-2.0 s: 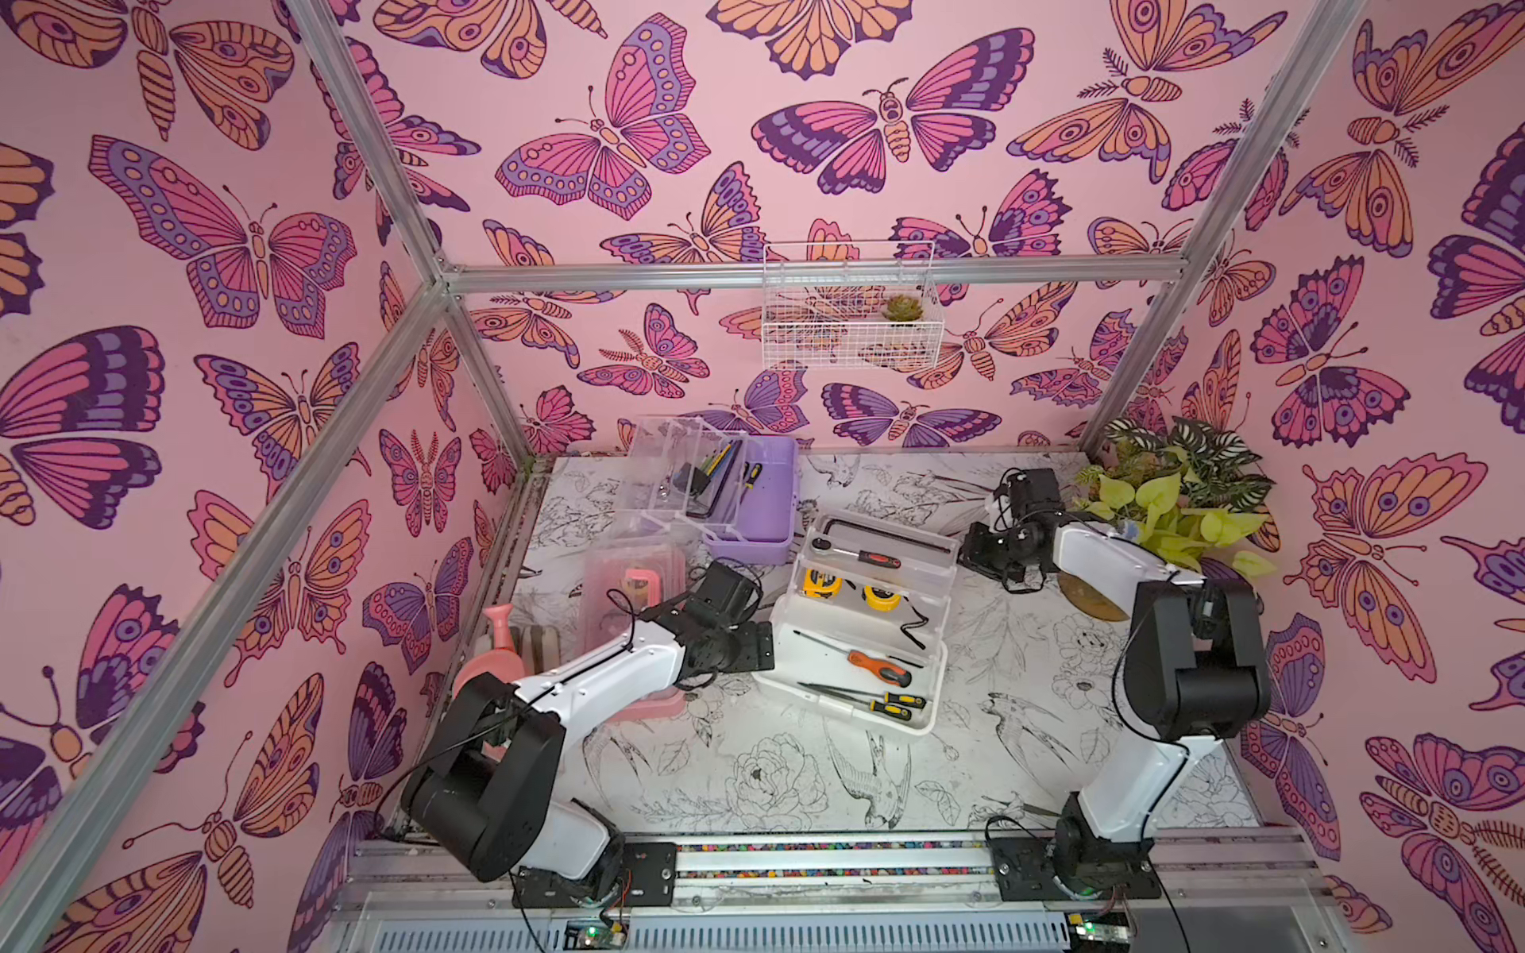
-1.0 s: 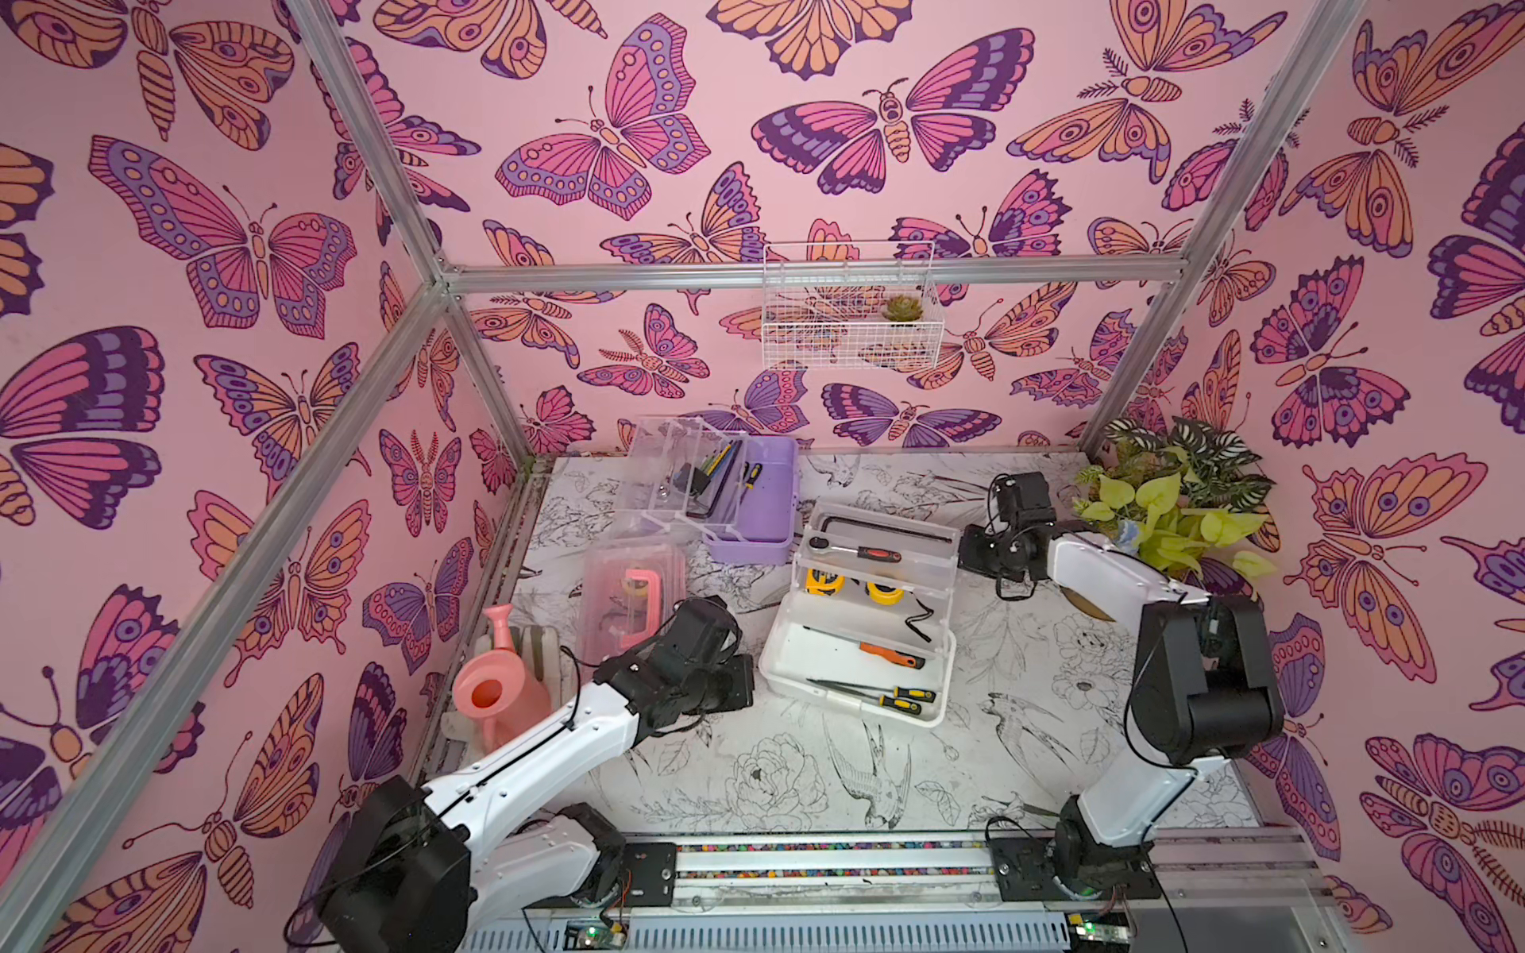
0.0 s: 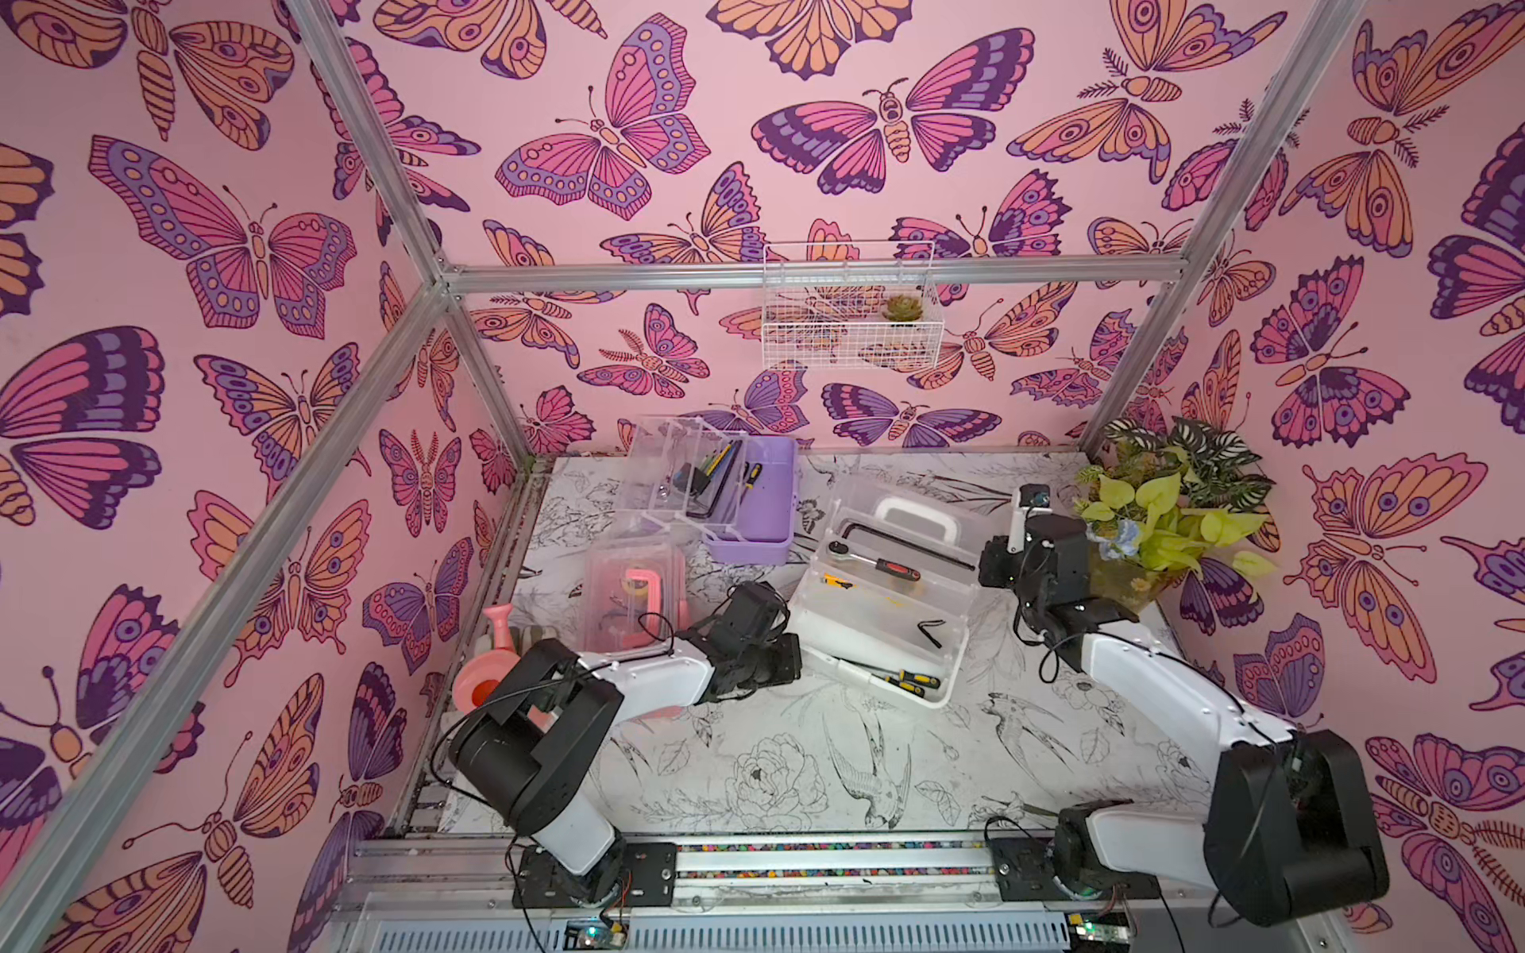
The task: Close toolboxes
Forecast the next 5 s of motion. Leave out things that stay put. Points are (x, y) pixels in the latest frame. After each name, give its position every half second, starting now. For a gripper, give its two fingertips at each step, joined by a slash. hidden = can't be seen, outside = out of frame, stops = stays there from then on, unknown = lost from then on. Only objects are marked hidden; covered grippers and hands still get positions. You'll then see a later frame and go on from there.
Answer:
white toolbox with clear lid: (884, 593) (879, 578) (878, 572) (876, 579) (874, 583) (874, 584) (860, 593) (843, 605) (826, 617) stops
robot's left gripper: (798, 661)/(801, 661) (819, 634)/(821, 634) (820, 612)/(824, 611) (805, 613)/(811, 612) (764, 561)/(799, 553) (789, 543)/(821, 537) (816, 578)/(845, 573) (785, 631)/(817, 625) (734, 588)/(781, 577) (753, 551)/(798, 541) (770, 564)/(811, 554)
robot's right gripper: (993, 540)/(997, 540) (972, 564)/(977, 563) (928, 597)/(963, 586) (908, 613)/(963, 602) (918, 575)/(973, 583) (927, 570)/(974, 594) (937, 563)/(978, 587) (888, 546)/(919, 558) (848, 529)/(880, 529) (870, 610)/(905, 593) (861, 674)/(893, 648)

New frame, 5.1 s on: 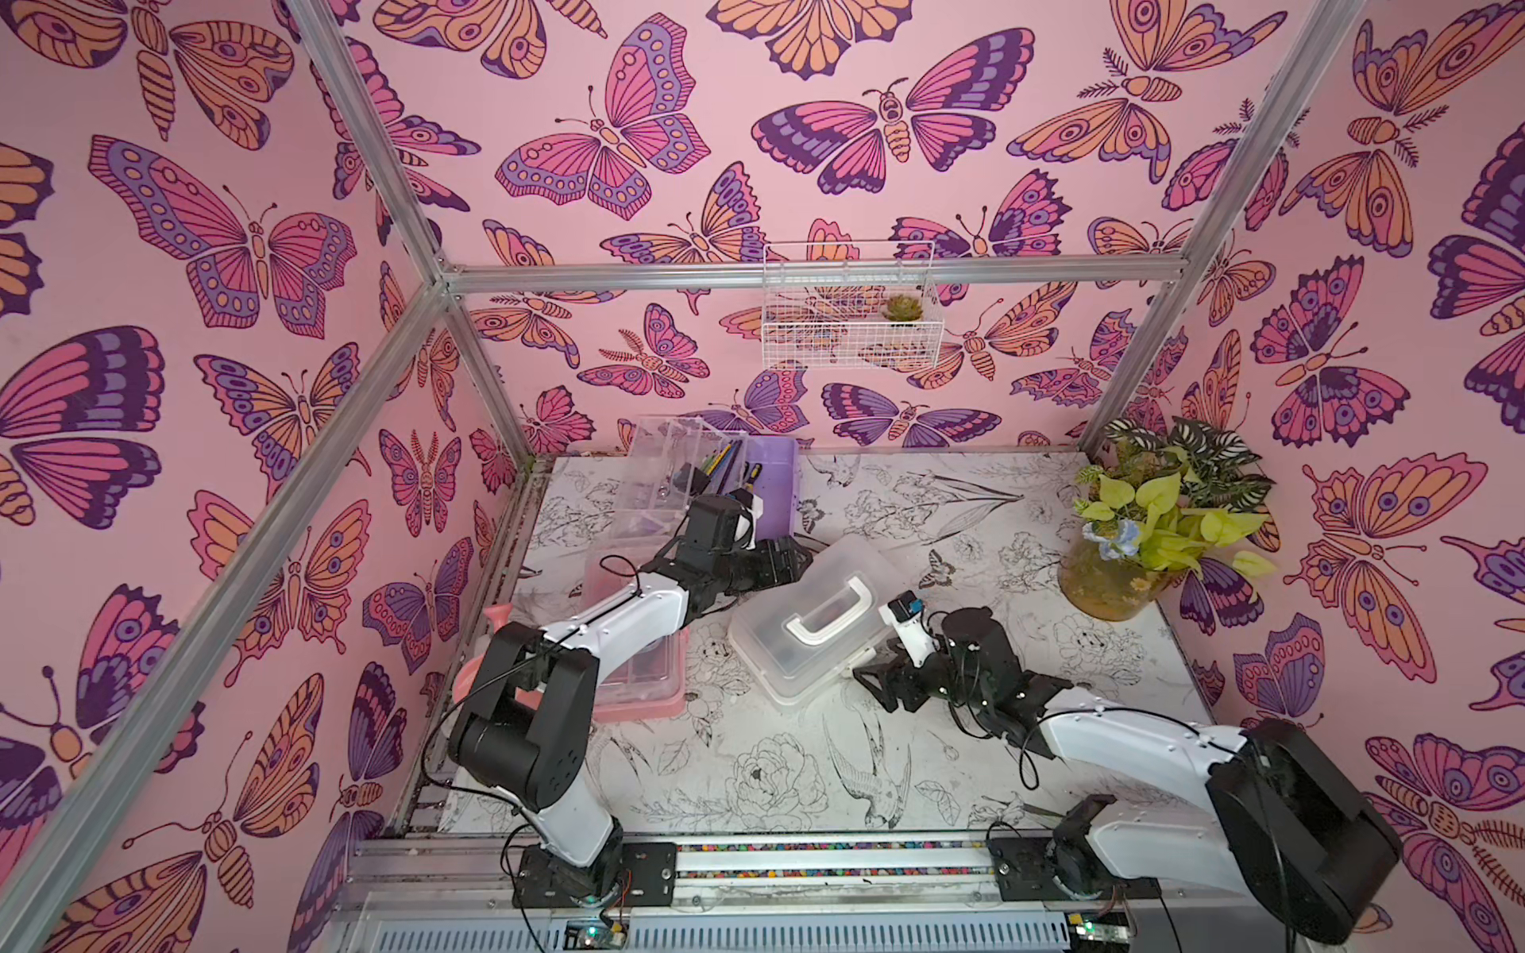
robot's left gripper: (772, 568)/(811, 557) (769, 595)/(805, 581) (762, 602)/(798, 587) (766, 583)/(802, 568) (767, 582)/(804, 569) (775, 576)/(811, 565) stops

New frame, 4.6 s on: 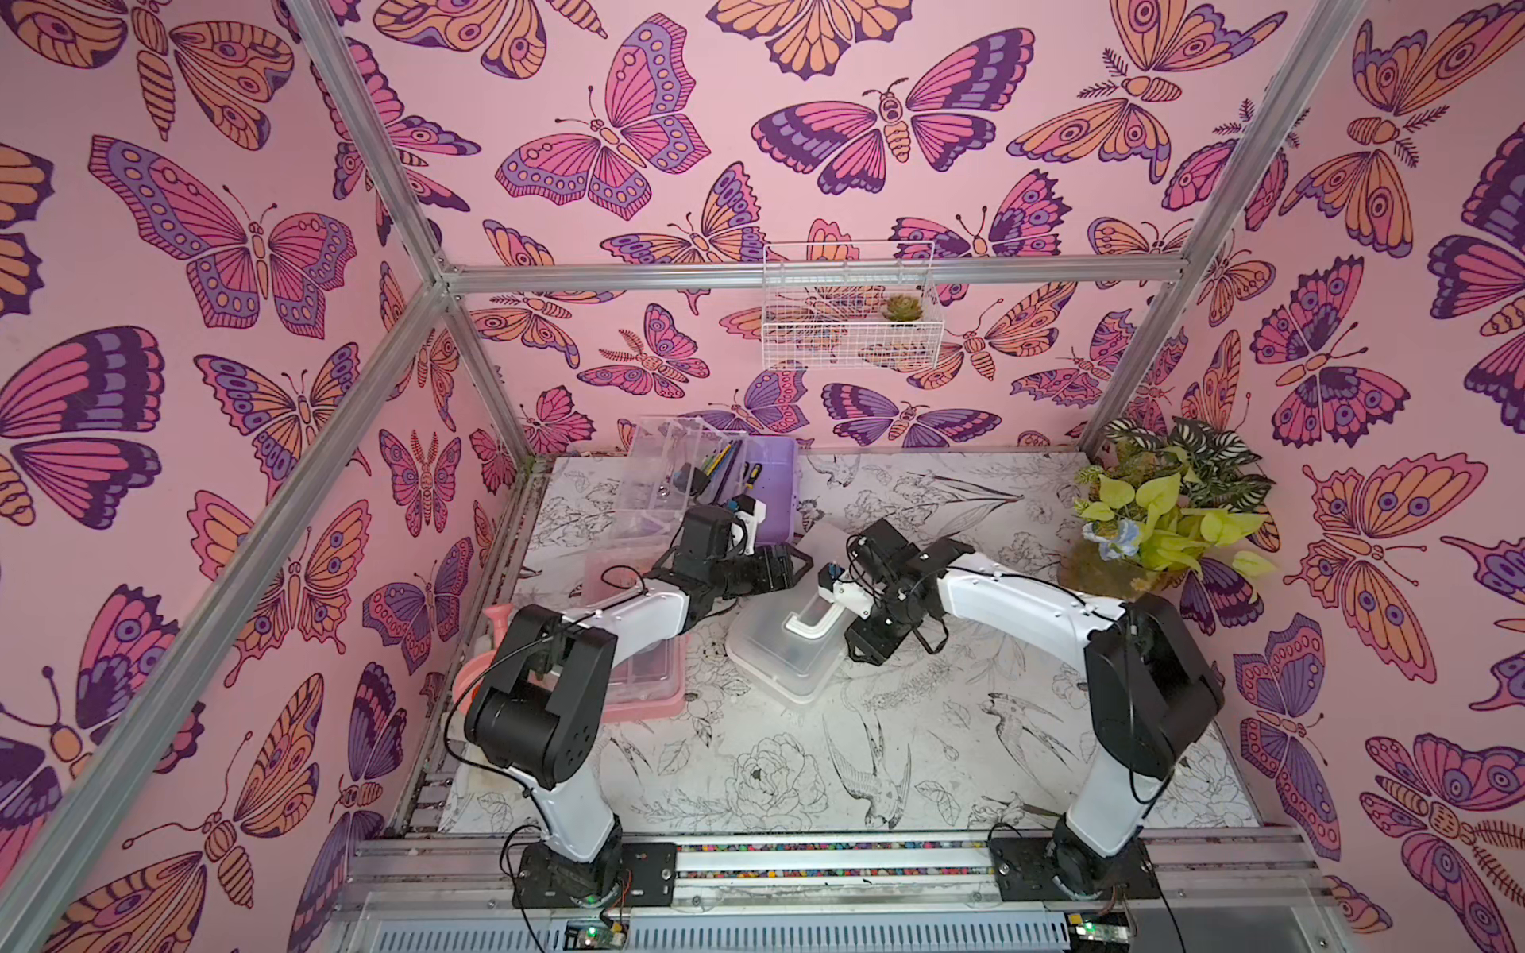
robot's right gripper: (851, 657)/(868, 637) (844, 654)/(861, 634) (833, 652)/(862, 618) (860, 641)/(889, 625) (848, 628)/(870, 620) (838, 631)/(859, 624) stops

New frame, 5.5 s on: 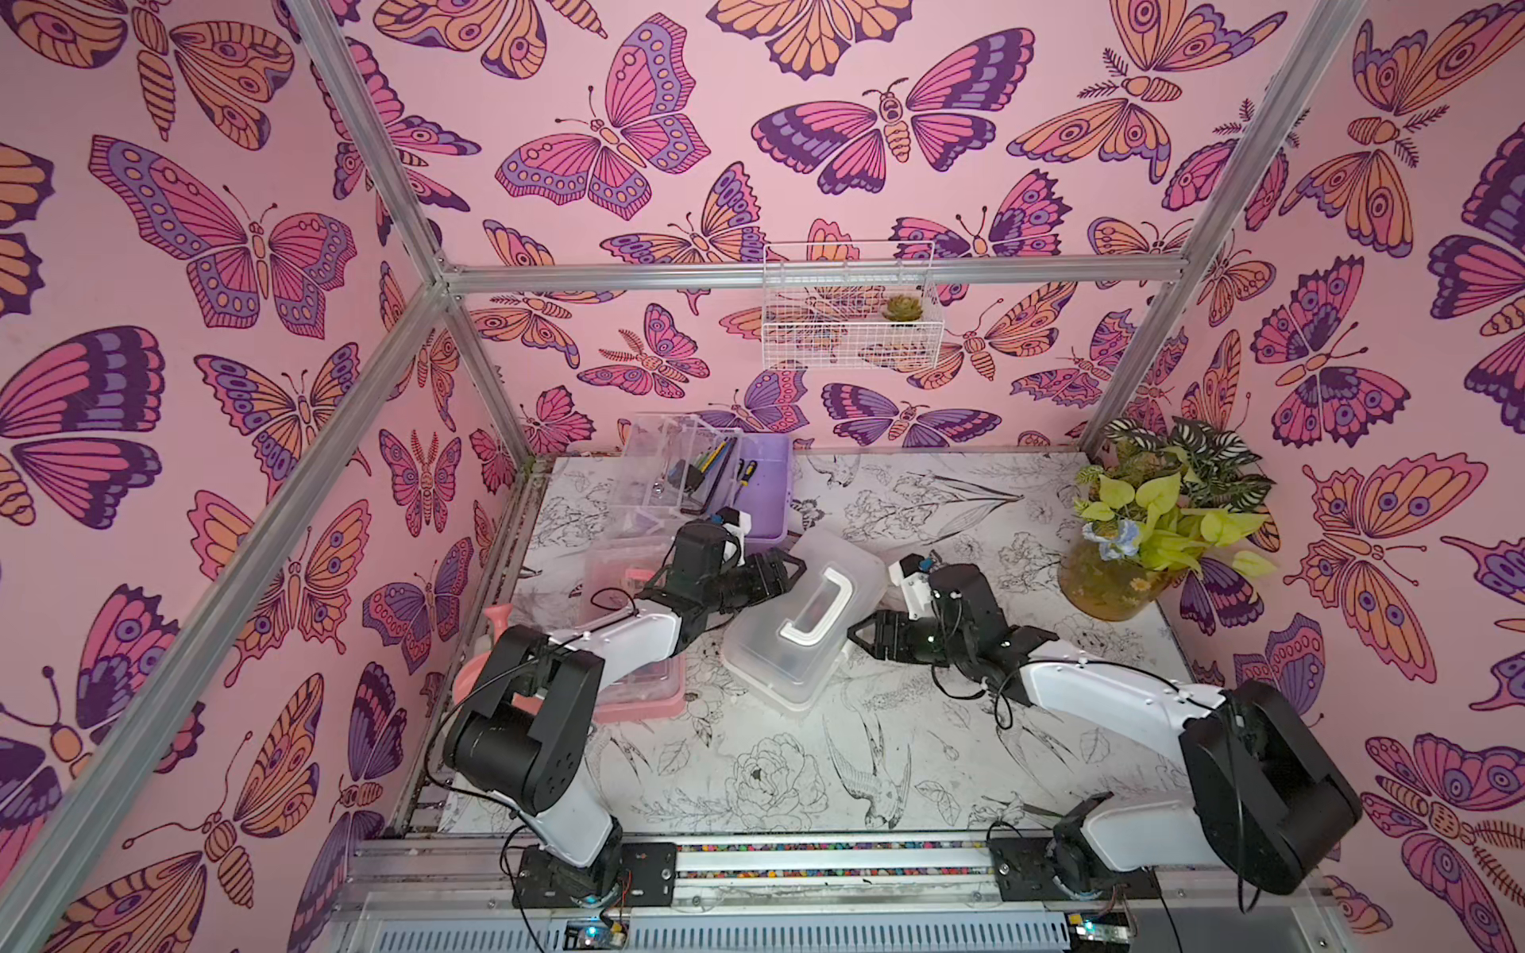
white toolbox with clear lid: (803, 619) (791, 636) (790, 636) (791, 635) (811, 630) (859, 624) (864, 618) (896, 572) (935, 526) stops
robot's left gripper: (776, 583)/(807, 568) (758, 600)/(796, 585) (747, 595)/(791, 576) (720, 632)/(765, 617) (768, 619)/(812, 609) (823, 591)/(865, 579) (752, 574)/(796, 559) (722, 595)/(768, 579) (717, 594)/(765, 578) (700, 579)/(748, 562) (676, 587)/(725, 569)
robot's right gripper: (848, 632)/(874, 636) (830, 636)/(857, 641) (823, 634)/(855, 642) (805, 638)/(838, 656) (836, 612)/(875, 631) (897, 597)/(944, 611) (885, 590)/(927, 600) (919, 540)/(944, 549) (959, 480)/(994, 490) (844, 510)/(878, 513) (780, 531)/(806, 537)

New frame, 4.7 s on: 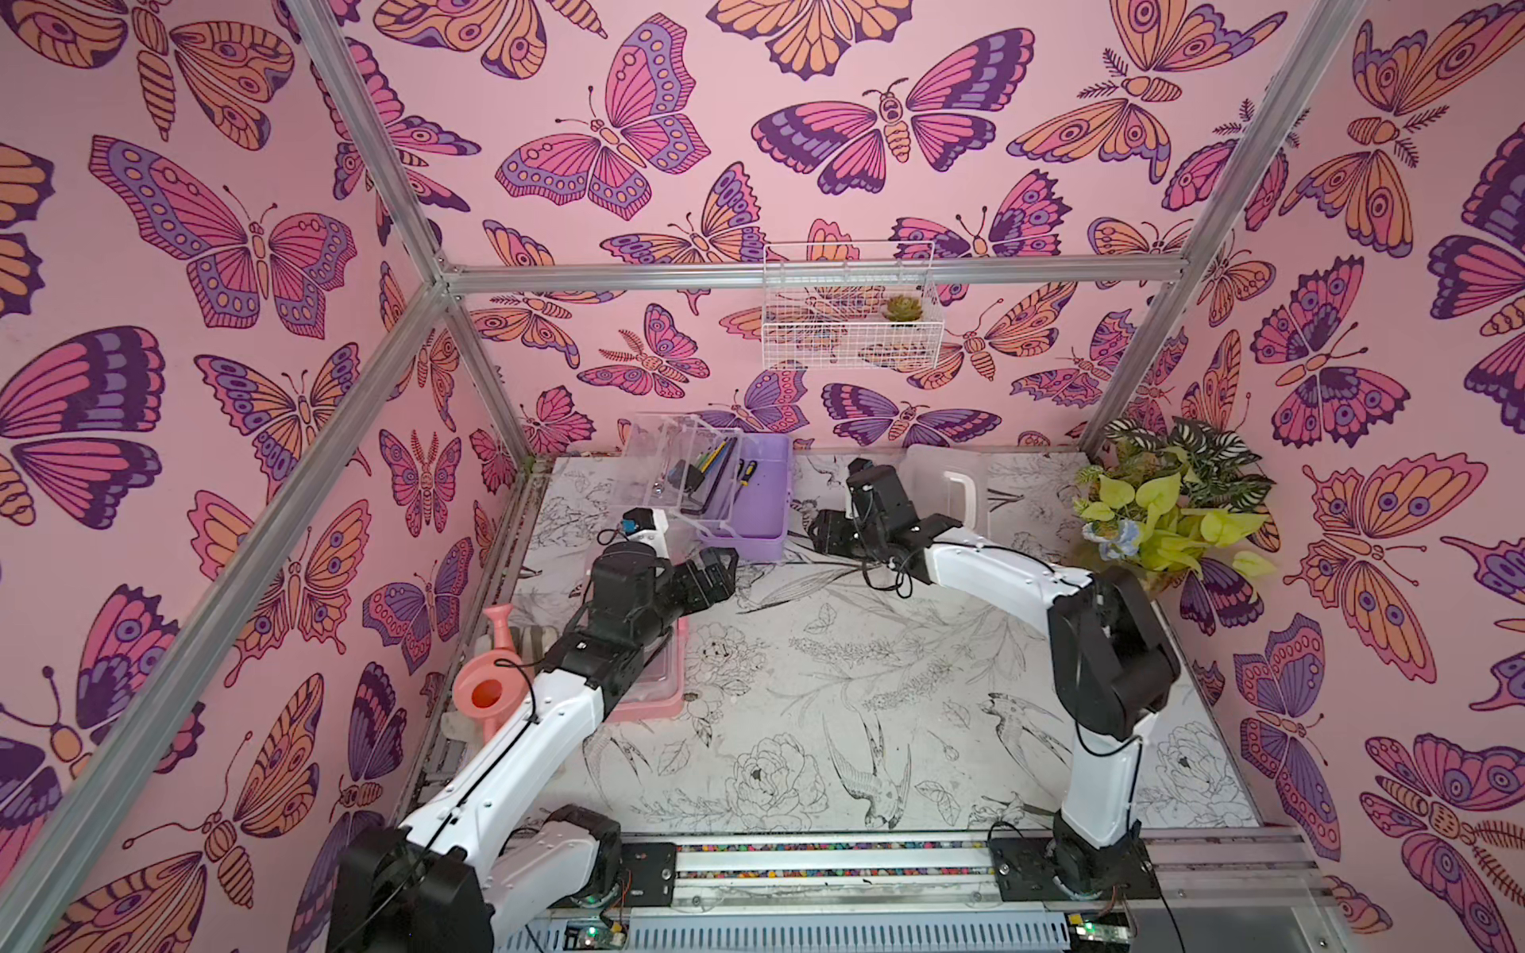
white toolbox with clear lid: (944, 519) (944, 519) (944, 519) (945, 519) (948, 519) (969, 520) (983, 523) stops
purple toolbox with clear lid: (708, 488) (709, 488) (710, 488) (755, 507) (805, 532) (835, 553) (844, 559) (846, 560) (843, 560) (837, 554) (819, 544)
robot's left gripper: (685, 570)/(734, 552) (676, 589)/(726, 571) (676, 592)/(725, 574) (673, 593)/(721, 573) (668, 599)/(713, 575) (708, 621)/(746, 597) (720, 638)/(748, 616) (728, 620)/(748, 603) (740, 608)/(744, 604) (727, 598)/(732, 596) (721, 554)/(726, 554)
robot's right gripper: (810, 529)/(840, 533) (770, 519)/(792, 525) (783, 520)/(791, 523) (822, 538)/(827, 540) (884, 579)/(889, 581) (925, 602)/(930, 603) (939, 610)/(944, 611) (936, 611)/(941, 613) (934, 611)/(939, 613) (920, 612)/(925, 613) (889, 596)/(893, 597)

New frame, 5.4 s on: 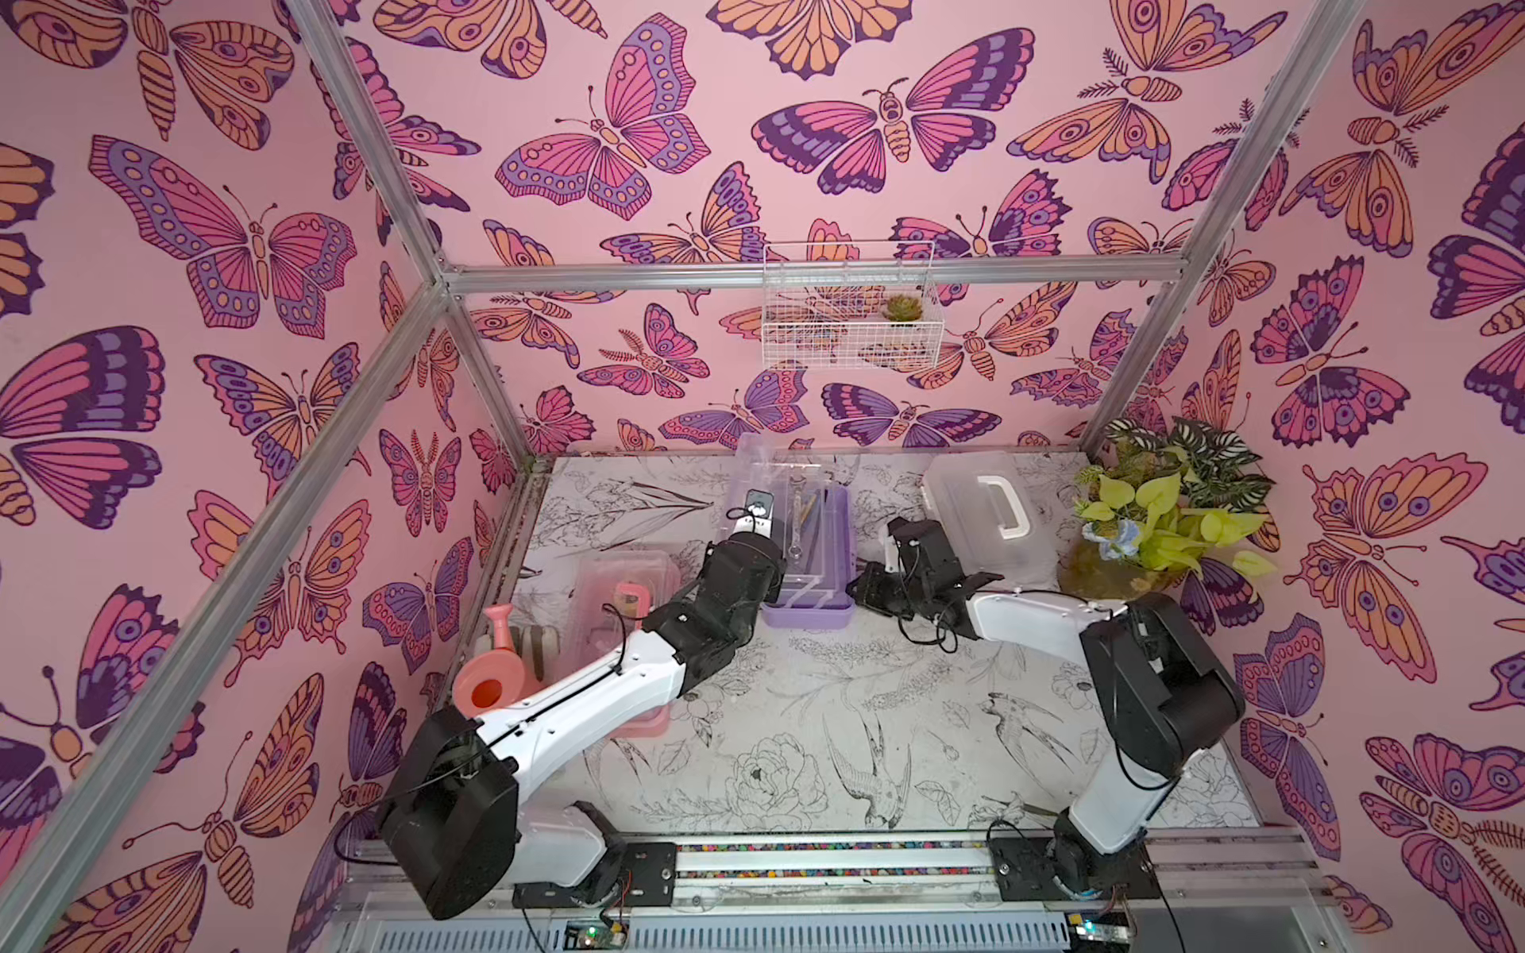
purple toolbox with clear lid: (798, 536) (796, 560) (796, 563) (798, 566) (798, 567) (777, 588) (751, 615) stops
robot's left gripper: (752, 535)/(758, 536) (794, 550)/(818, 561) (790, 548)/(844, 569) (763, 512)/(821, 519) (761, 513)/(809, 510) (759, 532)/(804, 527) (723, 549)/(771, 543) (729, 551)/(776, 546) (726, 564)/(772, 557) stops
robot's right gripper: (846, 590)/(850, 591) (826, 601)/(839, 606) (857, 597)/(874, 604) (869, 578)/(903, 596) (839, 517)/(864, 536) (810, 535)/(832, 550) (770, 588)/(795, 597) (797, 647)/(830, 635) (797, 668)/(827, 632) (788, 656)/(812, 624) (788, 647)/(803, 626)

